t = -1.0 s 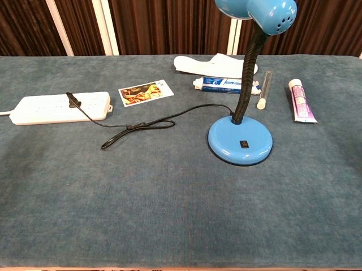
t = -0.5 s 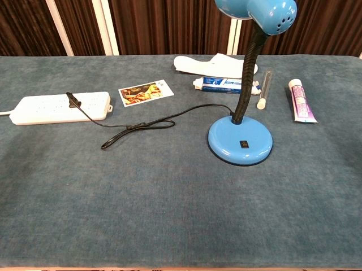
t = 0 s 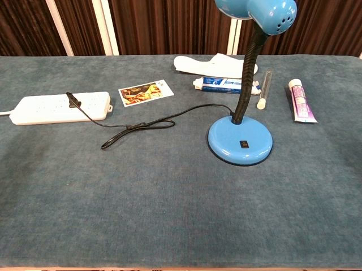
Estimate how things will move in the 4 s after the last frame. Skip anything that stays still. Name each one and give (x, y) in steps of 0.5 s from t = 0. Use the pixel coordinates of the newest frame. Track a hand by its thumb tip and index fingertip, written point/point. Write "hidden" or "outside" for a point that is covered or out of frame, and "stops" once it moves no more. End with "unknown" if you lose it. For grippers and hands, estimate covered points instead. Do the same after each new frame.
robot hand: outside outside (330, 163)/(296, 117) (289, 169)/(257, 128) (272, 173)/(241, 137) (276, 180)/(243, 143) (279, 182)/(247, 145) (306, 155)/(282, 122) (349, 123)/(332, 90)

